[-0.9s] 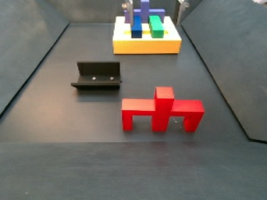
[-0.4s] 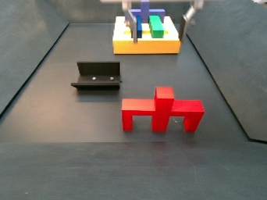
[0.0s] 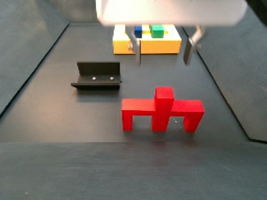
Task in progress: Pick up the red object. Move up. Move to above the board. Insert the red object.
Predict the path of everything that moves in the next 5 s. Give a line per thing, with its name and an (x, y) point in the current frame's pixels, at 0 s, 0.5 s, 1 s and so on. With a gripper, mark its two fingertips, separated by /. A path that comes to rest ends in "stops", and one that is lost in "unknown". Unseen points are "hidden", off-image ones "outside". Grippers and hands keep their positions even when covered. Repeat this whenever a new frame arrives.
red three-legged block: (162, 110) (162, 110) (162, 110) (162, 110) (161, 110) (164, 112) (167, 113) (168, 112) (173, 94) (184, 45) (175, 9)
gripper: (138, 62)/(183, 62) (140, 79)/(188, 81) (140, 94)/(184, 96) (139, 98)/(182, 99) (139, 98)/(182, 99) (152, 99)/(172, 100) (158, 102)/(178, 103) (156, 103)/(176, 103) (160, 85)/(182, 86) (176, 4)/(207, 6) outside

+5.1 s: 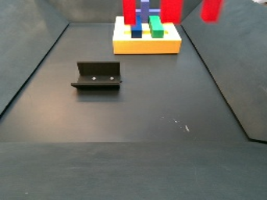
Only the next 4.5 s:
red three-legged block: (174, 2) hidden hidden hidden (147, 2) (148, 7) (148, 12) (149, 16) (148, 17) (147, 18)
gripper: outside outside outside outside outside outside outside (142, 4)/(153, 4) (142, 6)/(153, 6) (141, 7)/(152, 7)

